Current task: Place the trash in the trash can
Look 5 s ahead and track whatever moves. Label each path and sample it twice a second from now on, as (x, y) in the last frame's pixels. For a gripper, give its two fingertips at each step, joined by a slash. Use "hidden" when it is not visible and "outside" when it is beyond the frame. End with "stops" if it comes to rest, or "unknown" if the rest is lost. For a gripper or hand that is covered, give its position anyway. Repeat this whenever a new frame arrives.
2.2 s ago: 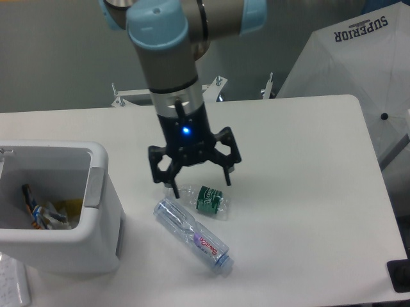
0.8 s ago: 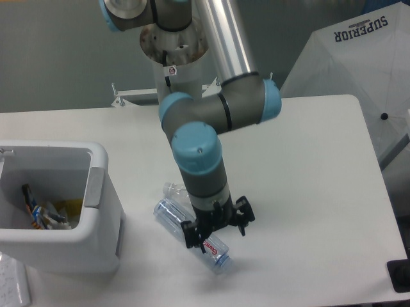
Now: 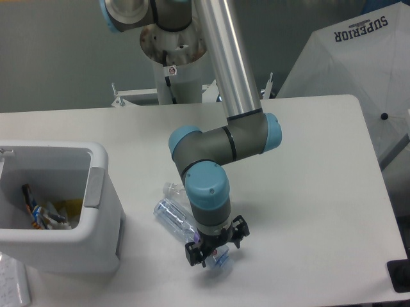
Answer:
clear bottle with red lettering: (193, 235) (193, 235) (193, 233) (193, 231) (193, 231) (195, 234) (205, 232) (212, 221) (155, 192) (90, 171) (58, 200)
gripper: (236, 247)/(205, 264) (235, 248)/(204, 266) (232, 250)/(206, 265) (228, 253)/(205, 265) (227, 254)/(205, 265) (229, 260)/(208, 271) (239, 265)/(214, 276) (262, 253)/(231, 266) (237, 208)/(195, 221) (104, 192)/(51, 195) (44, 234)/outside

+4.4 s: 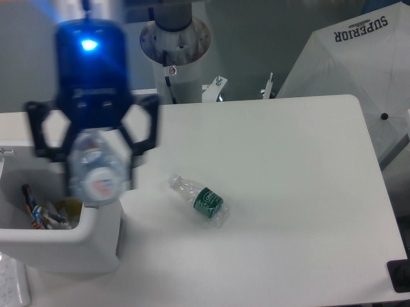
clear bottle with red lettering: (97, 165) (65, 193) (40, 214) (41, 207) (34, 201) stops
gripper: (129, 181)/(77, 185) (46, 230)/outside (61, 229)/outside (94, 200)/(25, 203) (203, 173)/(160, 186) (224, 181)/(192, 197) (227, 194)/(198, 211) (229, 200)/(202, 218) (232, 202)/(207, 220) (229, 204)/(208, 219) (229, 206)/(210, 219)

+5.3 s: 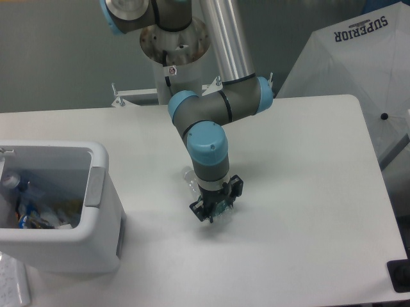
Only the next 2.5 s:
clear bottle with green label: (209, 198) (225, 201) (168, 191) (110, 181) (64, 178) (58, 203)
gripper: (230, 207)/(211, 219) (244, 211)/(223, 225) (258, 218)/(229, 235) (207, 176)/(163, 189) (64, 169)/(10, 172) (56, 168)/outside

